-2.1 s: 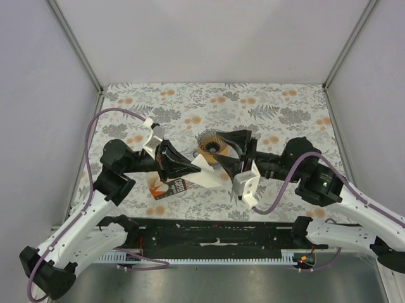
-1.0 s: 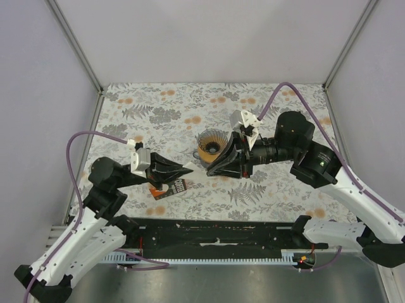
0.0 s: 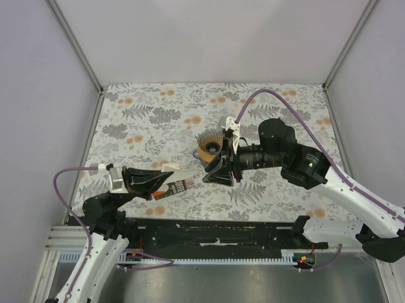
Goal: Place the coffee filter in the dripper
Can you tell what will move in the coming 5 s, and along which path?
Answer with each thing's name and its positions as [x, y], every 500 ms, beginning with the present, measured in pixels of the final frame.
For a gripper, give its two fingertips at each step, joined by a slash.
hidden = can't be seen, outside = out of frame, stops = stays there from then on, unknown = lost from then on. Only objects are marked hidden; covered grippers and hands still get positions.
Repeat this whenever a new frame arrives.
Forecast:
white paper coffee filter: [178, 174] [173, 175] [171, 173] [170, 172] [172, 175] [172, 176] [172, 177] [171, 175] [170, 172] [170, 175] [171, 178]
robot's left gripper: [173, 170]/[173, 170] [167, 171]/[167, 171] [164, 169]/[164, 169] [163, 168]/[163, 168] [165, 171]/[165, 171] [165, 172]/[165, 172] [165, 172]/[165, 172] [164, 171]/[164, 171] [162, 167]/[162, 167] [162, 168]/[162, 168] [165, 174]/[165, 174]
robot's right gripper: [203, 178]/[204, 170] [213, 187]/[217, 171] [220, 192]/[228, 172] [222, 193]/[230, 174] [218, 192]/[223, 173] [213, 185]/[217, 165] [201, 178]/[205, 161] [187, 174]/[191, 160] [190, 178]/[192, 155] [184, 171]/[185, 158] [177, 174]/[177, 168]

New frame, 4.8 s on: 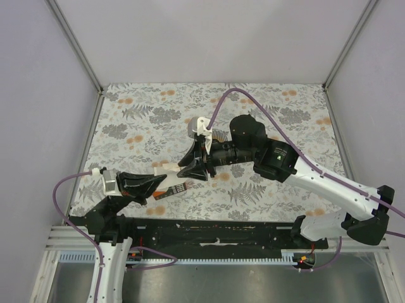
robot's right gripper: [178, 174]/[178, 165] [172, 175]/[172, 171] [172, 173]/[172, 173] [172, 175]/[172, 172] [172, 176]/[172, 173] [172, 178]/[172, 170] [173, 178]/[172, 171] [172, 178]/[172, 175] [172, 178]/[172, 176] stops

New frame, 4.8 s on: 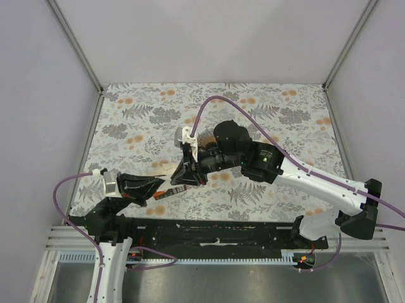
robot's right gripper: [171, 182]/[171, 179] [171, 181]/[171, 178] [183, 186]/[182, 174] [180, 188]/[179, 176] [177, 191]/[175, 182] [174, 185]/[174, 171] [173, 187]/[172, 178] [173, 182]/[173, 174] [172, 183]/[171, 179] [172, 179]/[172, 178] [172, 182]/[172, 181]

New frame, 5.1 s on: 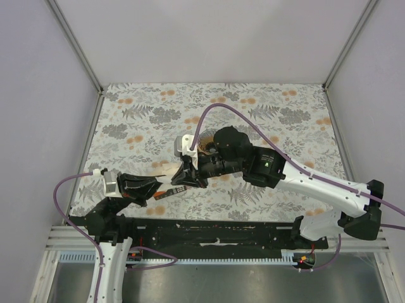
white paper coffee filter: [168, 182] [168, 182] [168, 182] [168, 183] [168, 183] [168, 183] [169, 187] [172, 193] [173, 194] [173, 190] [173, 188]
robot's left gripper: [166, 175]/[166, 175] [166, 175]/[166, 175] [166, 175]/[166, 175] [166, 175]/[166, 175] [166, 175]/[166, 175] [166, 175]/[166, 175] [168, 183]/[168, 183] [169, 186]/[169, 186] [170, 188]/[170, 188] [169, 183]/[169, 183] [169, 183]/[169, 183]
robot's right gripper: [171, 182]/[171, 181] [171, 177]/[171, 175] [173, 185]/[173, 178] [170, 192]/[169, 181] [168, 186]/[168, 180] [170, 180]/[172, 167] [177, 180]/[178, 164] [175, 193]/[173, 180] [175, 192]/[173, 179] [187, 185]/[186, 175] [179, 188]/[179, 184]

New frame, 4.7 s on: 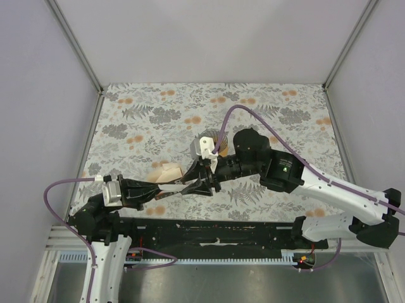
robot's right gripper: [181, 191]/[180, 181] [178, 184]/[178, 183] [178, 182]/[178, 182] [179, 183]/[179, 183] [178, 189]/[178, 189] [176, 188]/[176, 185] [177, 183]/[177, 180] [178, 183]/[178, 179] [178, 183]/[179, 176] stops

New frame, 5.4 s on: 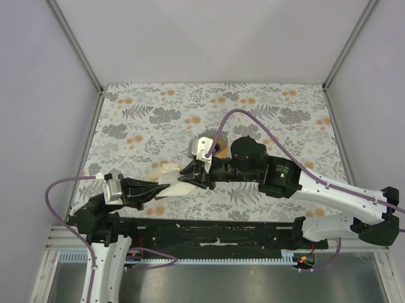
robot's right gripper: [178, 178]/[179, 173] [177, 179]/[177, 178] [180, 170]/[180, 170] [181, 177]/[181, 173] [183, 190]/[183, 179] [184, 191]/[184, 181] [182, 193]/[181, 184] [181, 192]/[181, 184] [185, 192]/[184, 182] [182, 195]/[182, 186] [184, 197]/[183, 187]

